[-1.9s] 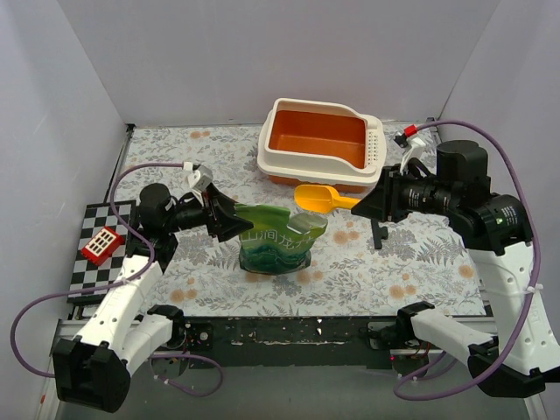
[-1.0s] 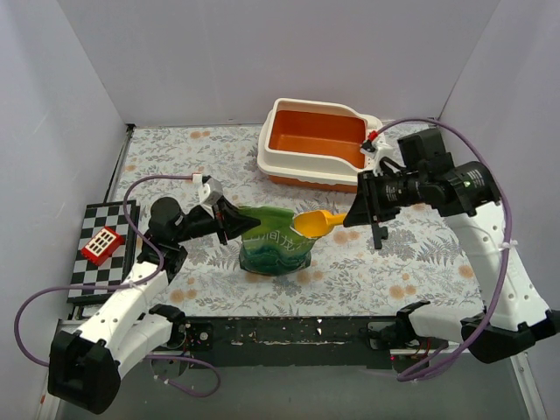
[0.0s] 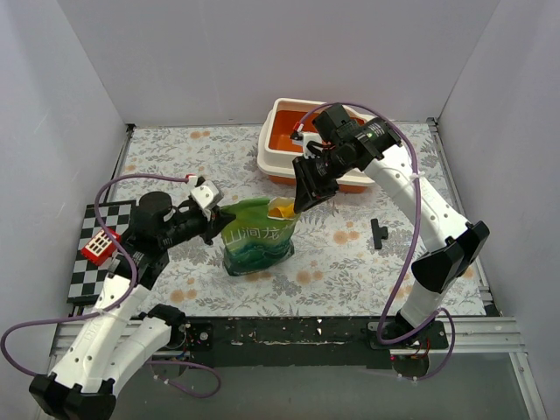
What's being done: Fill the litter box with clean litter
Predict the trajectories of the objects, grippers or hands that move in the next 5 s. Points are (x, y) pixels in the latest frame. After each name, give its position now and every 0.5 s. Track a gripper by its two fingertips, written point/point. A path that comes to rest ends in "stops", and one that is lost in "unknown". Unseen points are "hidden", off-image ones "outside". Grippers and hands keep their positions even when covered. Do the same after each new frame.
yellow plastic scoop: (280, 213) (280, 222) (273, 237) (260, 242) (250, 239) (254, 236) (267, 230) (285, 224) (299, 224) stops
green litter bag: (258, 236) (257, 240) (256, 246) (249, 249) (239, 249) (240, 249) (241, 248) (242, 249) (242, 249) stops
robot's left gripper: (233, 213)/(235, 215) (234, 219)/(235, 221) (248, 226)/(249, 228) (249, 228)/(250, 230) (247, 228)/(248, 230) (246, 226)/(247, 228) (245, 227)/(247, 229) (246, 229)/(248, 230) (246, 226)/(247, 227) (242, 221)/(243, 223) (234, 217)/(235, 219)
robot's right gripper: (296, 210)/(301, 209) (296, 218)/(302, 217) (285, 237)/(289, 236) (266, 239)/(269, 239) (252, 233)/(254, 234) (271, 227)/(274, 226) (295, 219)/(298, 219) (311, 220)/(314, 220) (330, 221)/(332, 222) (335, 225)/(337, 227) (336, 222)/(337, 225)

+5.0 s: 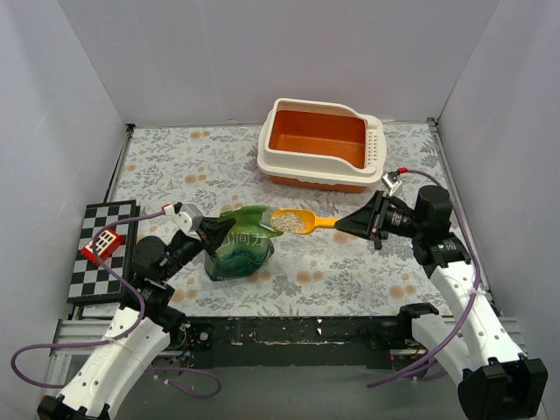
yellow plastic scoop: (302, 221) (305, 197) (313, 155) (329, 125) (350, 140) (343, 154) (326, 168) (326, 172) (332, 168) (311, 195) (290, 220)
orange and white litter box: (321, 145) (321, 145) (321, 145) (321, 145) (321, 145) (321, 149) (320, 161) (320, 177) stops
robot's left gripper: (234, 217)/(235, 219) (232, 217)/(234, 219) (231, 218)/(233, 219) (230, 219)/(232, 220) (230, 219)/(232, 220) (230, 219)/(232, 220) (228, 219)/(230, 221) (233, 224)/(235, 225) (244, 232)/(246, 233) (238, 230)/(240, 232) (238, 232)/(239, 233)
robot's right gripper: (336, 222)/(337, 224) (340, 207)/(341, 210) (343, 165)/(344, 169) (347, 134)/(350, 138) (360, 144)/(365, 146) (358, 164)/(364, 165) (322, 178)/(329, 179) (333, 174)/(341, 174) (340, 173)/(348, 171) (329, 214)/(335, 212) (310, 210)/(315, 208)

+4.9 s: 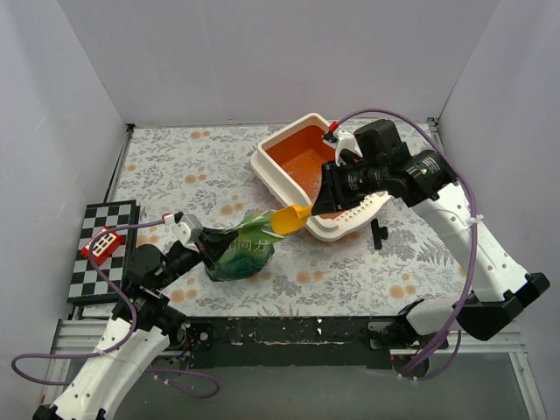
yellow plastic scoop: (293, 218) (270, 232) (259, 241) (265, 242) (270, 242) (287, 233) (296, 235) (301, 235) (301, 232) (301, 213) (322, 176)
robot's right gripper: (313, 211)/(318, 209) (282, 219)/(287, 217) (258, 244)/(262, 244) (258, 248)/(260, 249) (283, 239)/(284, 239) (316, 228)/(316, 229) (329, 239)/(330, 241) (334, 239)/(334, 241) (335, 237)/(335, 238) (334, 219)/(334, 222) (351, 187)/(351, 190)

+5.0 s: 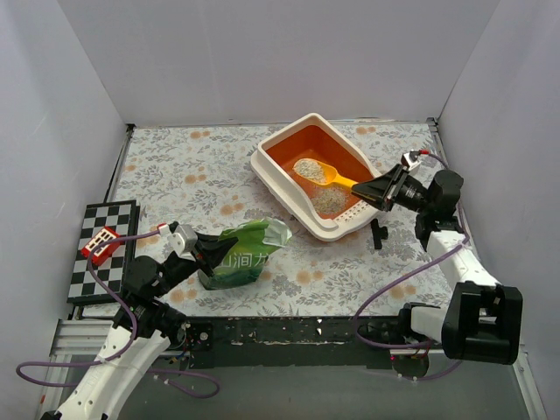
yellow plastic scoop: (324, 174) (344, 160) (347, 167) (348, 159) (320, 188) (291, 220) (276, 230) (261, 238) (251, 247) (245, 250) (263, 242)
robot's right gripper: (353, 186)/(353, 189) (369, 170)/(373, 173) (356, 172)/(362, 173) (359, 176)/(366, 175) (337, 194)/(343, 190) (313, 221)/(318, 218) (292, 225)/(297, 223) (265, 237)/(269, 236) (254, 250)/(256, 251) (258, 248)/(260, 248) (288, 234)/(289, 235)

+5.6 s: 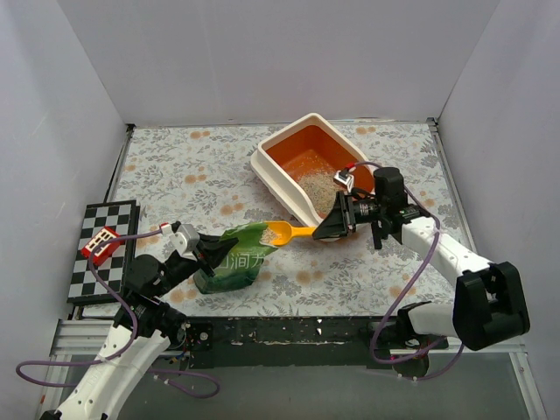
yellow plastic scoop: (283, 233) (291, 233) (296, 227) (309, 195) (333, 163) (344, 163) (339, 177) (313, 198) (286, 220) (279, 225) (283, 223)
robot's right gripper: (313, 233)/(313, 235) (324, 238)/(324, 239) (329, 235)/(330, 236) (339, 205)/(339, 208) (355, 172)/(357, 175) (355, 176)/(361, 177) (357, 183)/(364, 181) (336, 201)/(342, 198) (305, 223)/(309, 220) (293, 224)/(298, 220) (306, 226)/(311, 223)

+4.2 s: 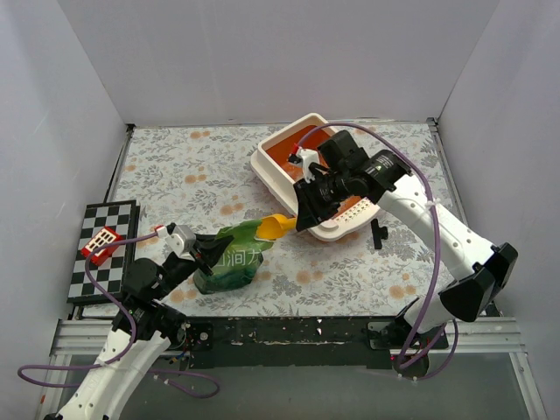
yellow plastic scoop: (277, 227) (281, 224) (281, 227) (271, 233) (261, 239) (255, 250) (248, 259) (247, 259) (259, 253) (273, 246) (283, 246)
robot's right gripper: (297, 228)/(302, 224) (298, 223)/(303, 219) (306, 231)/(311, 227) (285, 234)/(289, 230) (268, 242)/(273, 239) (253, 255)/(256, 254) (253, 264)/(255, 263) (268, 262)/(269, 261) (287, 257)/(288, 256) (302, 251)/(303, 251) (312, 255)/(313, 255)

